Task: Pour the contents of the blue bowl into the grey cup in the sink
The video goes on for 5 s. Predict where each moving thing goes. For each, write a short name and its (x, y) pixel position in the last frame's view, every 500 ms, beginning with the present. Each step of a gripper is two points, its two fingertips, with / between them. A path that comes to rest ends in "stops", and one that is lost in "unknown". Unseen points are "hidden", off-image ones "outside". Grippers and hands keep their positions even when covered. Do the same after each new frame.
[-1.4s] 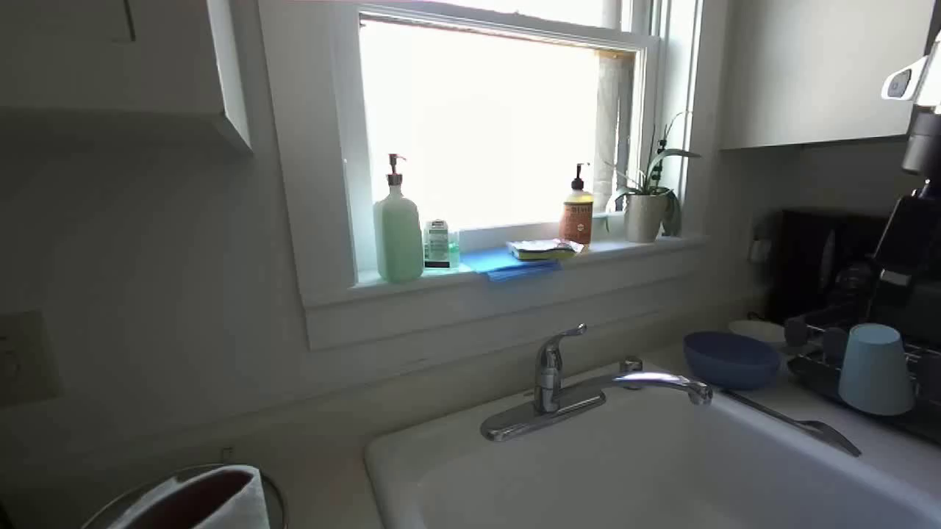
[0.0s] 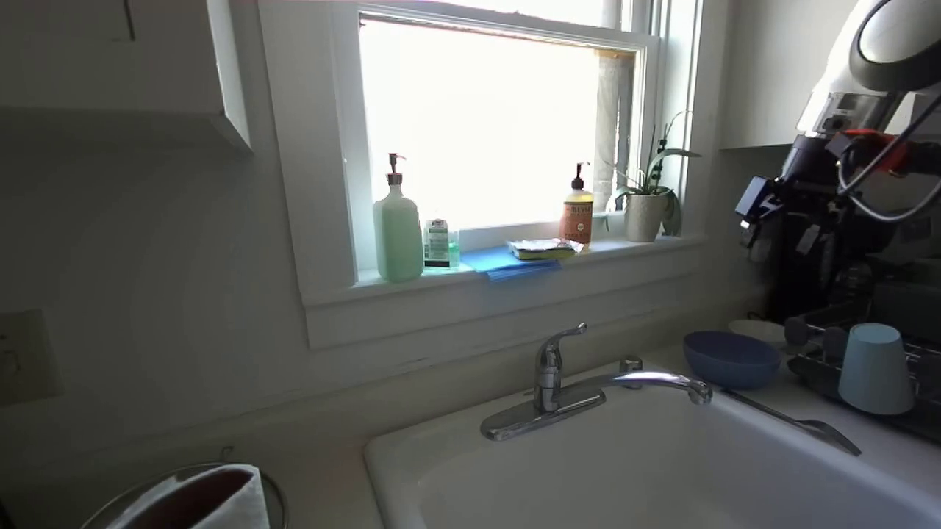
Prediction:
gripper: (801, 255)/(747, 249) (764, 269)/(713, 260) (761, 272)/(711, 263) (741, 303)/(695, 293) (719, 326)/(677, 319) (701, 346)/(665, 342) (688, 348)/(673, 347) (694, 351)/(677, 350) (700, 358)/(684, 357) (696, 351)/(694, 351) (692, 341)/(690, 341)

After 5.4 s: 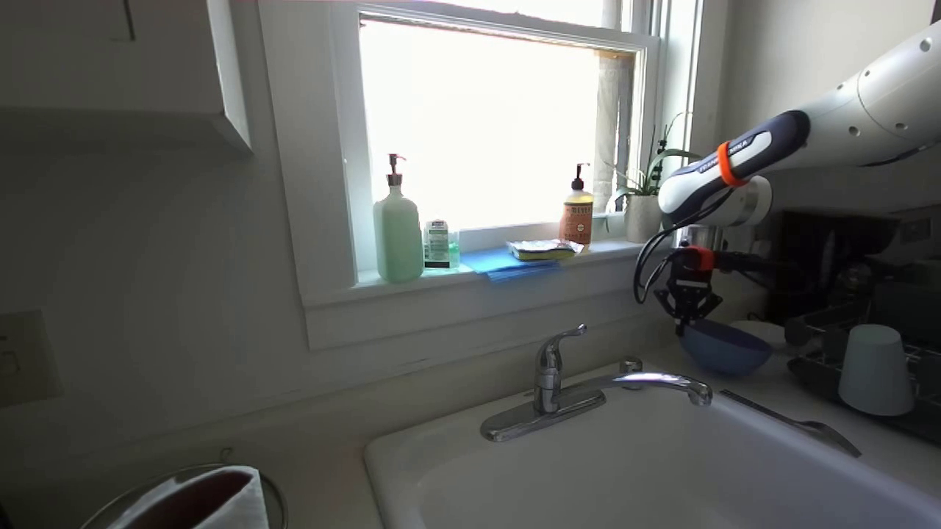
blue bowl: (725, 347) (710, 330) (719, 335) (730, 341) (753, 364) (779, 391) (803, 417) (827, 443) (851, 468) (854, 490) (835, 509)
gripper: (684, 337)/(682, 337) (666, 320)/(664, 319) (661, 320)/(659, 320) (674, 325)/(671, 325) (678, 330)/(675, 330) (694, 371)/(692, 371) (741, 399)/(737, 398) (749, 407)/(745, 407) (761, 440)/(757, 440) (774, 475)/(770, 474) (752, 479)/(748, 478)

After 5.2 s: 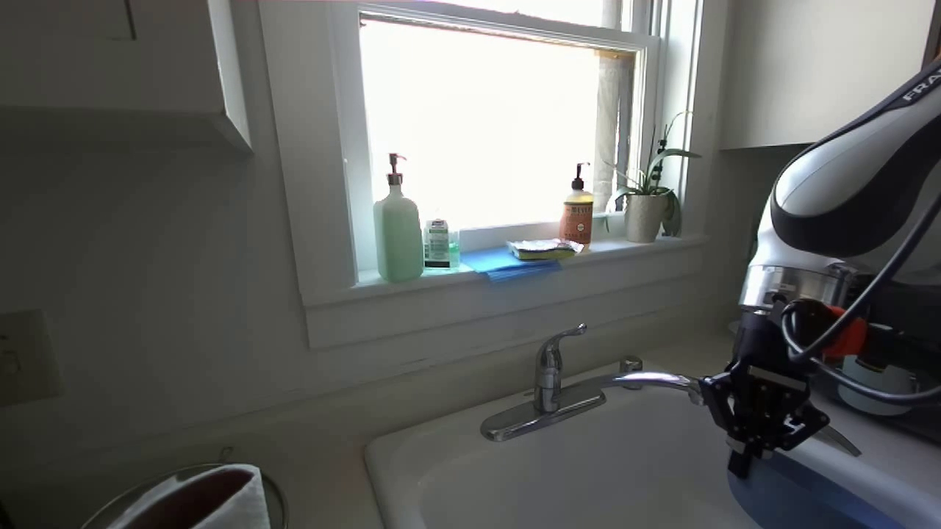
blue bowl: (828, 516) (805, 517) (794, 519) (793, 520) (792, 522) (791, 523) (798, 523) (802, 521) (807, 520) (816, 518) (821, 517)
gripper: (745, 478)/(741, 477) (732, 476)/(729, 474) (731, 482)/(728, 481) (736, 491)/(733, 489) (737, 488)/(733, 486) (745, 492)/(742, 490) (757, 492)/(754, 490) (762, 489)/(759, 487) (769, 487)/(766, 485) (778, 486)/(776, 483) (789, 485)/(786, 482)

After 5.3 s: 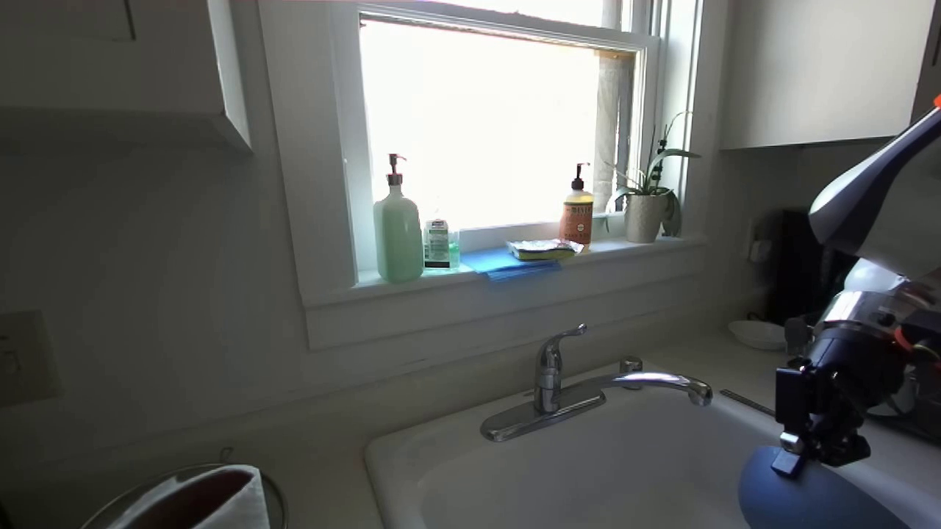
blue bowl: (825, 516) (824, 513) (823, 509) (823, 506) (828, 501) (828, 500) (818, 503) (831, 513) (862, 491) (857, 452) (853, 414)
gripper: (793, 484)/(790, 482) (795, 484)/(792, 481) (789, 477)/(787, 475) (791, 473)/(789, 471) (796, 467)/(794, 464) (797, 465)/(795, 462) (782, 471)/(780, 468) (781, 489)/(778, 488) (796, 471)/(793, 471) (792, 403)/(789, 404) (789, 398)/(787, 398)

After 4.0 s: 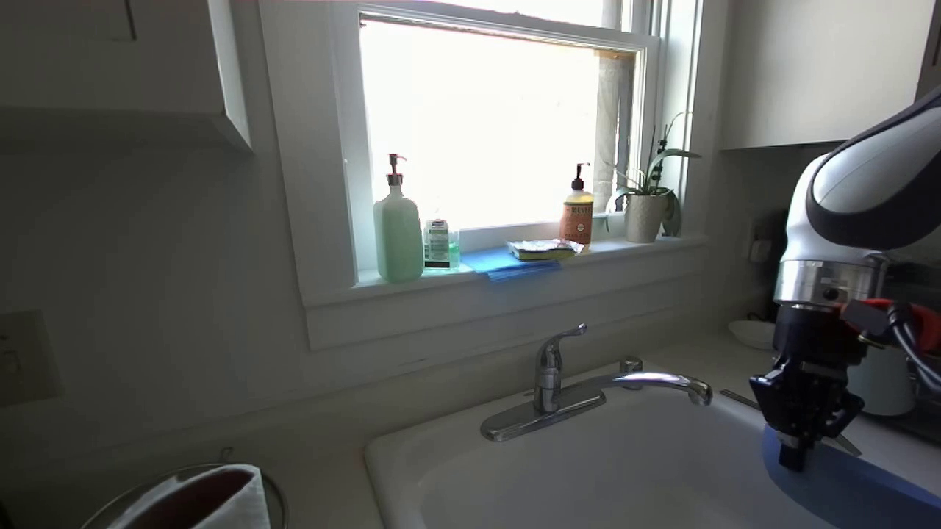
blue bowl: (862, 491) (857, 452) (853, 414) (850, 374) (811, 346) (785, 350) (765, 344) (746, 336) (730, 352) stops
gripper: (796, 471)/(793, 471) (792, 403)/(789, 404) (789, 398)/(787, 398) (791, 361)/(788, 361) (761, 335)/(758, 335) (734, 344)/(732, 345) (730, 345)/(728, 345) (703, 335)/(701, 335) (697, 352)/(695, 352) (694, 354)/(692, 354) (702, 352)/(687, 356)

